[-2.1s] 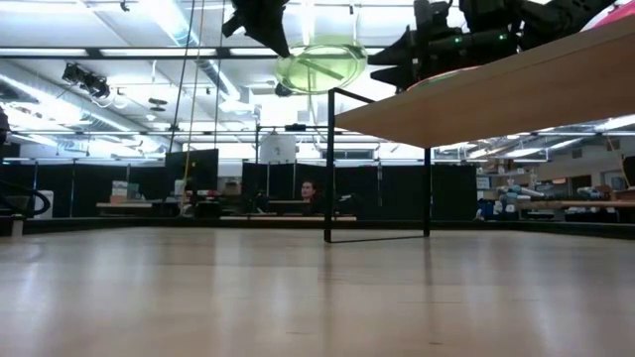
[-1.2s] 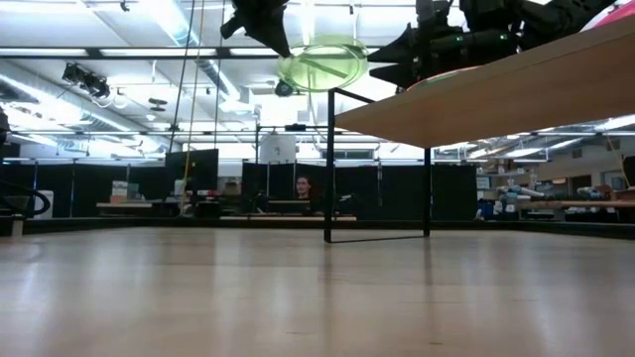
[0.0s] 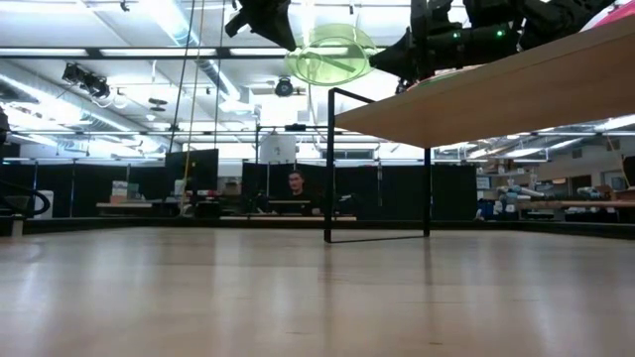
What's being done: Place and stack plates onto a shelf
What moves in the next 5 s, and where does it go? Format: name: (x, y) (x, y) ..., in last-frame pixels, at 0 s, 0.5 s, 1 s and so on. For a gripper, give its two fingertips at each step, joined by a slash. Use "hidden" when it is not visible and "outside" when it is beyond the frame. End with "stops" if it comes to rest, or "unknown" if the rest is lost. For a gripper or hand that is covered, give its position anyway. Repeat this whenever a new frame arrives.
translucent green plate: (330, 56) (332, 51) (332, 46) (347, 35) hidden hidden hidden hidden hidden (612, 12) (613, 19)
robot's left gripper: (294, 50)/(294, 50) (298, 47)/(303, 44) (297, 33)/(305, 28) (261, 19)/(267, 13) (258, 40)/(261, 35) (269, 73)/(271, 70) stops
robot's right gripper: (370, 62)/(371, 64) (371, 63)/(371, 64) (371, 63)/(371, 63) (376, 57)/(376, 58) (410, 27)/(410, 27) outside outside outside outside outside outside

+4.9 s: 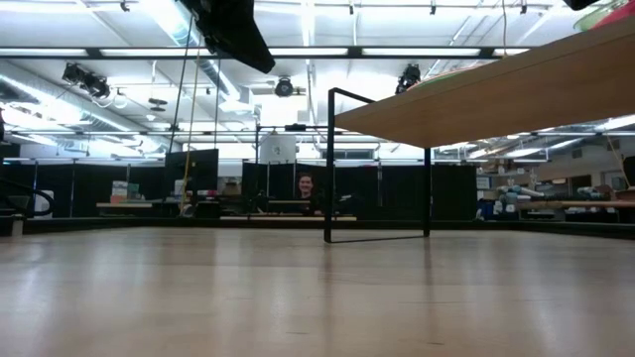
translucent green plate: (613, 18) (613, 22) (613, 23) (617, 24) (622, 26) (625, 27) hidden hidden hidden hidden hidden
robot's left gripper: (270, 71)/(274, 66) (270, 71)/(274, 66) (270, 71)/(274, 66) (270, 71)/(274, 66) (280, 62)/(284, 56) (319, 0)/outside outside outside outside (147, 16)/(138, 4) (151, 52)/(144, 43)
robot's right gripper: outside outside outside outside outside outside/(516, 3) outside outside outside outside outside

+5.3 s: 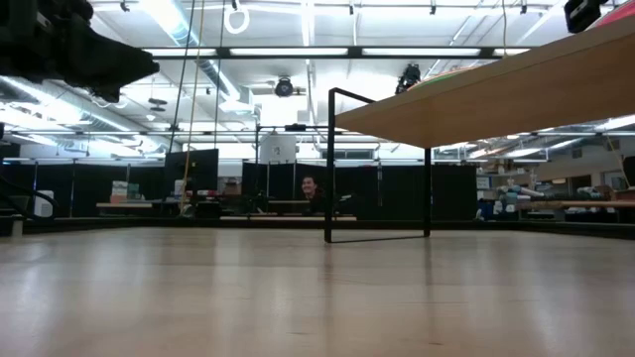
robot's left gripper: (160, 67)/(153, 58) (174, 83)/(170, 76) (175, 99)/(172, 93) stops
robot's right gripper: outside outside outside outside (516, 27)/(506, 39) (493, 61)/(489, 68) (485, 88)/(484, 93) (485, 103)/(483, 107) stops

